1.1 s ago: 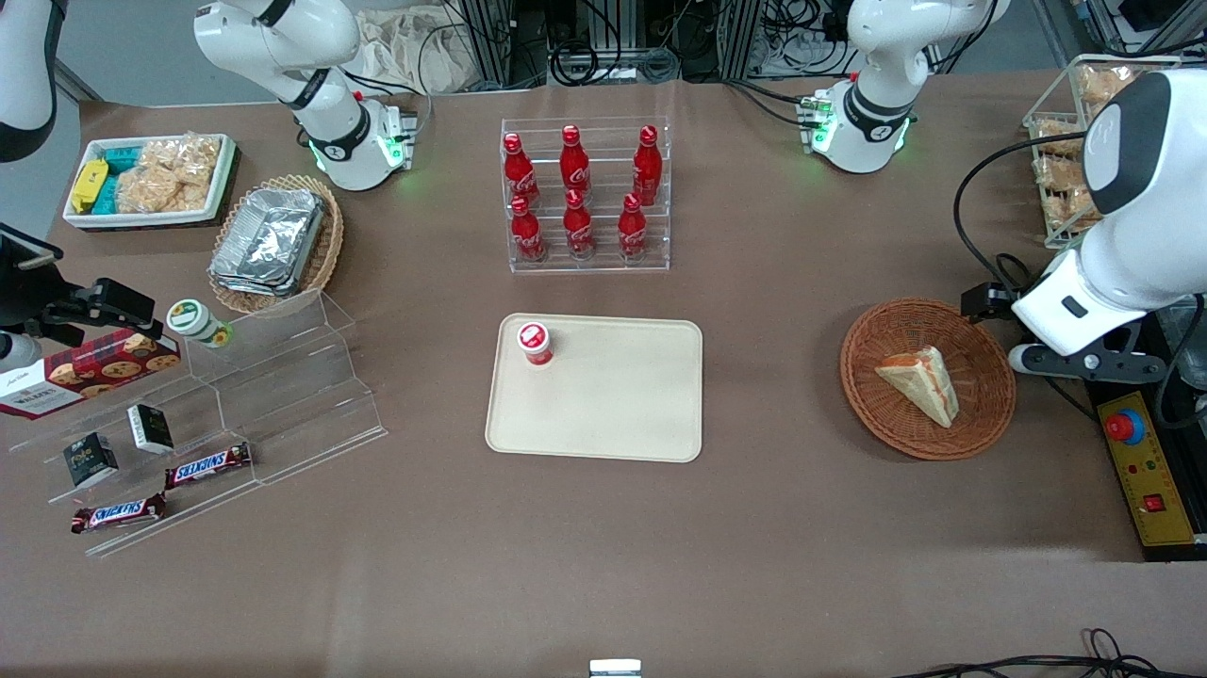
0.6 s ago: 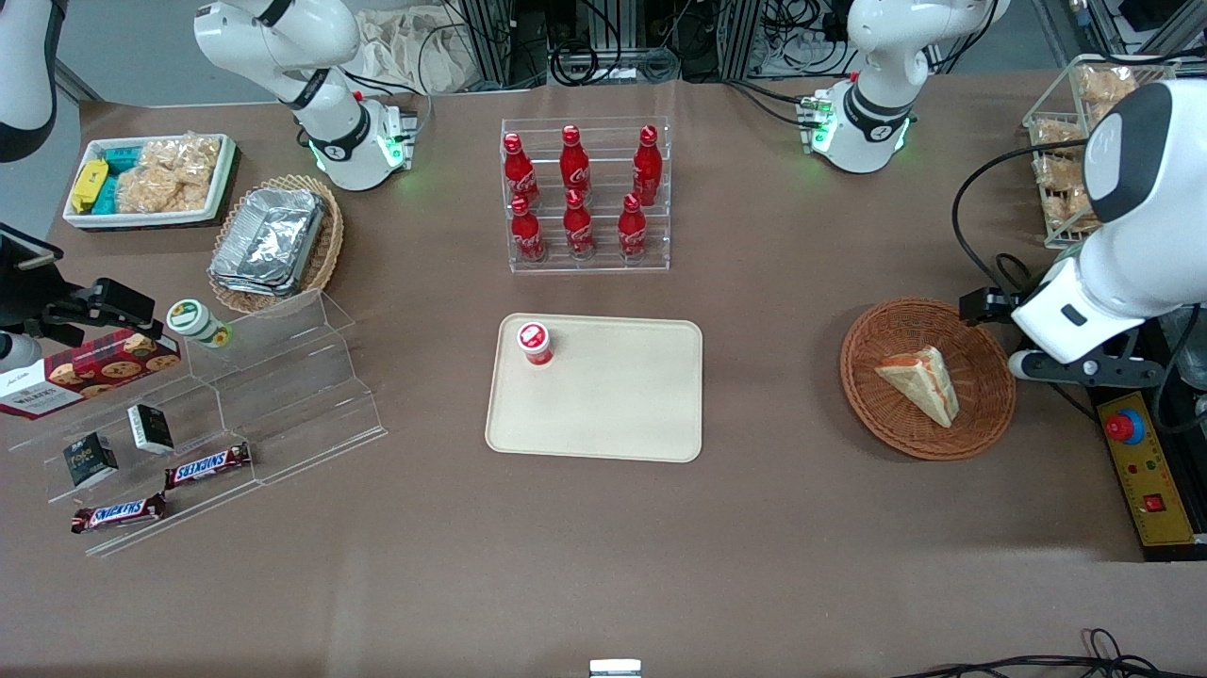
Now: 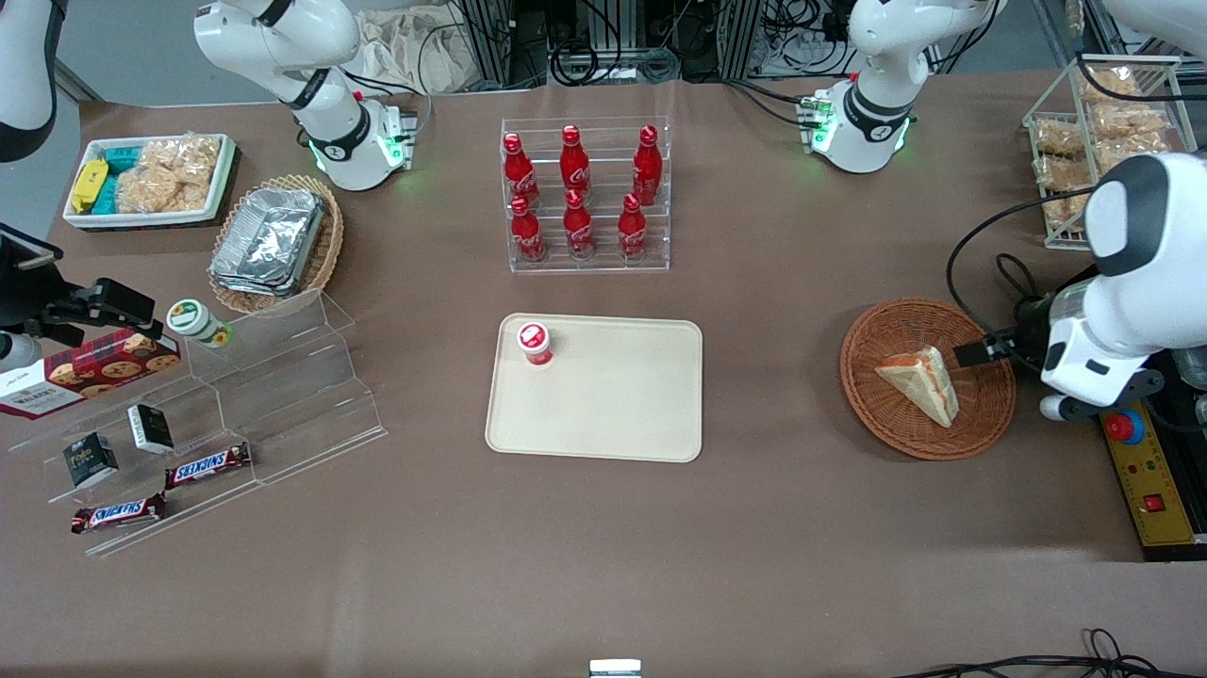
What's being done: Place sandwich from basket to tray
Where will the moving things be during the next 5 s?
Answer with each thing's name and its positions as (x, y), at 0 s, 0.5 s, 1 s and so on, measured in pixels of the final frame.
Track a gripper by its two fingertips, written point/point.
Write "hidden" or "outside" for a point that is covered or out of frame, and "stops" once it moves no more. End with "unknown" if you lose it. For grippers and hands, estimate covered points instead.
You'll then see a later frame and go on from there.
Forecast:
triangular sandwich: (920, 384) (920, 384) (920, 384) (920, 384) (925, 383) (875, 371) hidden hidden hidden hidden (671, 394)
gripper: (961, 357)/(1017, 338) (923, 383)/(966, 355) (930, 385)/(966, 353) (920, 388)/(950, 359) (923, 383)/(936, 372) (897, 364)/(908, 360) (727, 342)/(739, 342) (674, 382)/(684, 383) (663, 385)/(689, 387) (678, 379)/(734, 381) (784, 334)/(846, 335)

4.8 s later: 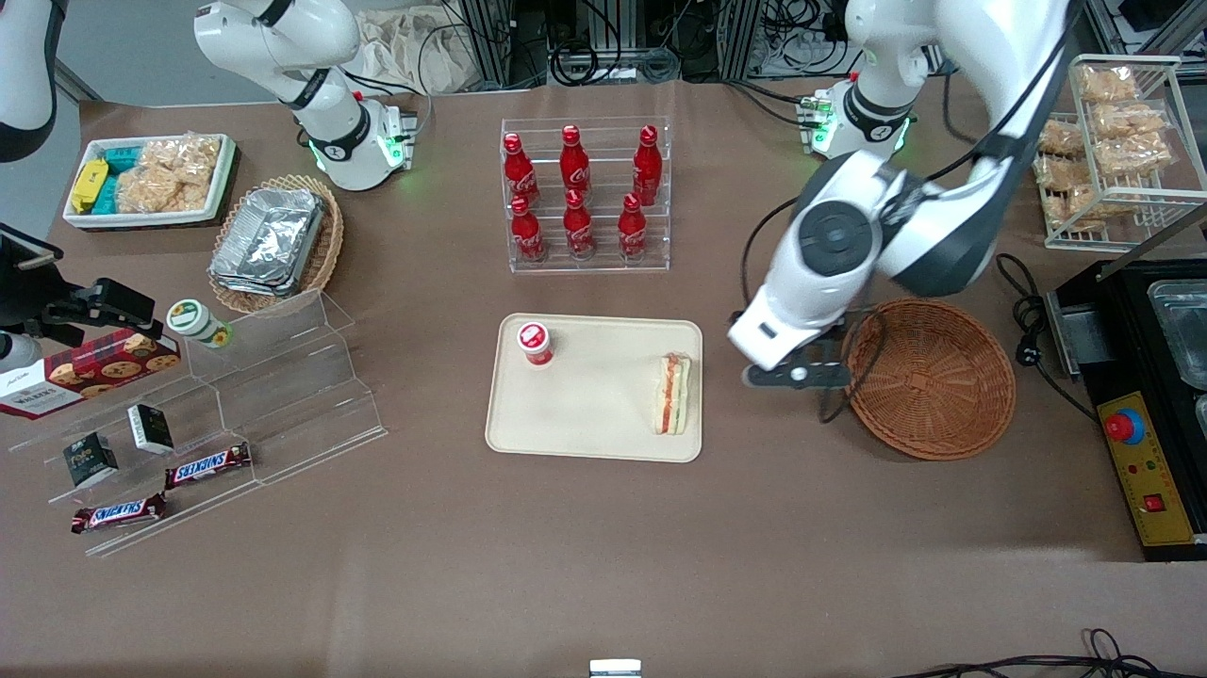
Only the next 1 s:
gripper: (747, 348)/(808, 348) (835, 315)/(903, 316) (889, 326)/(960, 328)

